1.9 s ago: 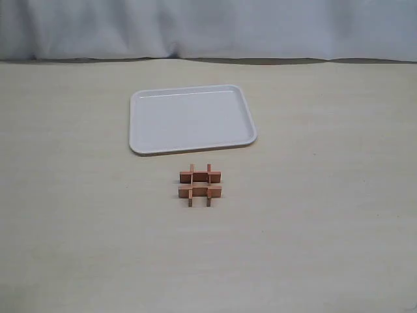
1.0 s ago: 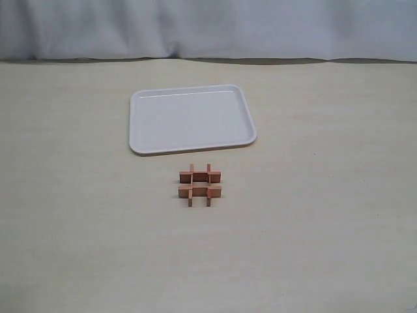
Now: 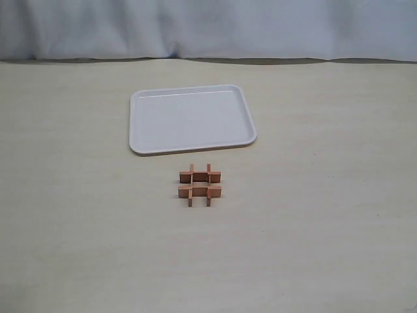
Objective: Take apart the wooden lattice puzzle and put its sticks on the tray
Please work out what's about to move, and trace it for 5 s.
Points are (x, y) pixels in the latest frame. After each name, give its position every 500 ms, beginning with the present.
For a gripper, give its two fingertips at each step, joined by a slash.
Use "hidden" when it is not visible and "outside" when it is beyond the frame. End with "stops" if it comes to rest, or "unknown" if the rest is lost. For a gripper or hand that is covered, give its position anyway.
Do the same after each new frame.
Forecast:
notched wooden stick: (200, 192) (200, 192) (200, 192) (200, 192) (200, 192) (200, 192) (200, 192) (200, 192) (194, 188) stops
notched wooden stick: (200, 177) (200, 177) (200, 177) (200, 177) (200, 177) (200, 177) (200, 177) (200, 177) (194, 173) (190, 174) (190, 174)
notched wooden stick: (209, 185) (209, 185) (209, 185) (209, 185) (209, 185) (209, 185) (209, 185) (209, 185) (203, 182) stops
notched wooden stick: (191, 185) (191, 185) (191, 185) (191, 185) (191, 185) (191, 185) (191, 185) (191, 185) (185, 182) stops
robot's right gripper: outside outside outside outside (355, 59)/(358, 59) (256, 186)/(256, 184) (225, 206)/(225, 204) (217, 206)/(217, 186) (219, 202)/(218, 183) (218, 200)/(216, 180) (216, 195)/(215, 175)

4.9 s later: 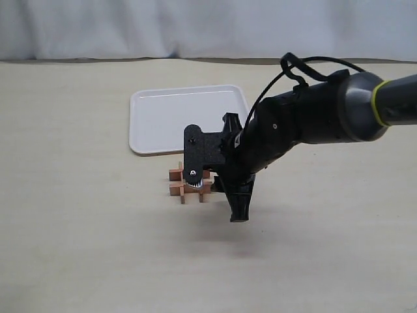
notched wooden stick: (191, 188) (191, 188) (190, 188) (192, 189) (186, 157) (177, 97) (189, 110) (179, 122) stops
notched wooden stick: (190, 174) (190, 174) (192, 172) (195, 181) stops
notched wooden stick: (201, 182) (201, 182) (202, 183) (203, 190) stops
notched wooden stick: (182, 183) (182, 183) (183, 182) (185, 189) stops
robot's right gripper: (216, 192)/(215, 172) (211, 197)/(212, 177) (212, 197)/(213, 189) (218, 204)/(218, 200) (211, 174)/(211, 170) (192, 112)/(194, 109) (199, 117)/(207, 112) (175, 117)/(194, 102) (212, 176)/(216, 153) (218, 191)/(220, 169) (216, 199)/(218, 180)

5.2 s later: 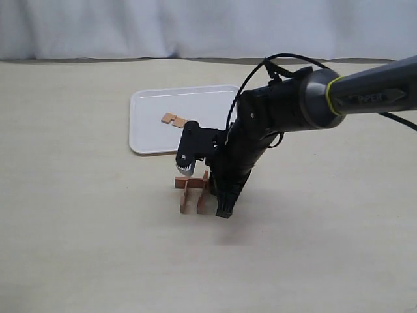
notched wooden stick: (195, 183) (197, 180) (192, 157) (199, 108) (200, 110) (199, 122) stops
robot's right gripper: (215, 194)/(217, 183) (216, 190)/(217, 187) (213, 171)/(214, 167) (204, 113)/(206, 111) (207, 114)/(217, 110) (200, 118)/(225, 109) (206, 161)/(232, 153) (198, 180)/(214, 173) (197, 184)/(213, 178) (205, 185)/(207, 184) (212, 195)/(214, 193)

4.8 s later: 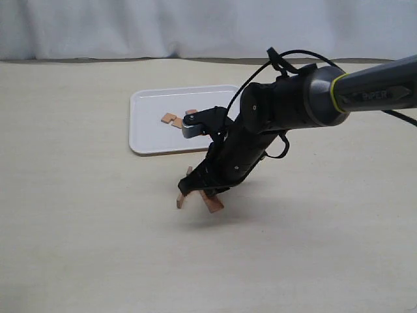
notched wooden stick: (208, 194) (208, 194) (208, 194) hidden hidden (210, 190) (192, 129) hidden (216, 114) (216, 114) hidden
robot's right gripper: (208, 193)/(210, 192) (227, 177)/(229, 175) (221, 199)/(224, 197) (206, 209)/(224, 193) (207, 211)/(221, 200) (215, 204)/(228, 193) (196, 143)/(210, 132) (196, 111)/(213, 106) (209, 116)/(233, 111) (209, 163)/(234, 159) (162, 186)/(186, 173)

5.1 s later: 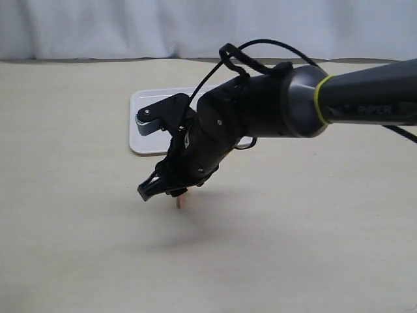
notched wooden stick: (185, 187) (185, 187) (186, 185) (186, 160) (194, 115) (213, 103) (214, 121) stops
robot's right gripper: (166, 190)/(188, 176) (170, 188)/(191, 177) (183, 193)/(187, 191) (185, 166)/(189, 164) (193, 121)/(196, 120) (207, 113)/(213, 111) (206, 116)/(233, 109) (283, 157)/(285, 156) (334, 198)/(337, 197) (390, 107)/(394, 105) (394, 156)/(397, 153)

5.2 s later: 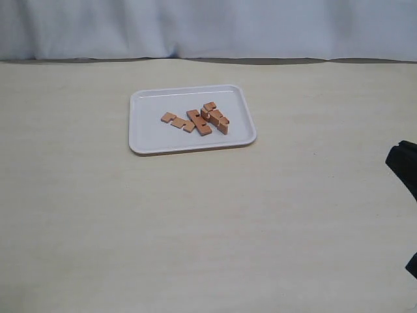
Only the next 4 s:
robot's right gripper: (393, 155)/(397, 153) (393, 155)/(397, 153) outside outside stops

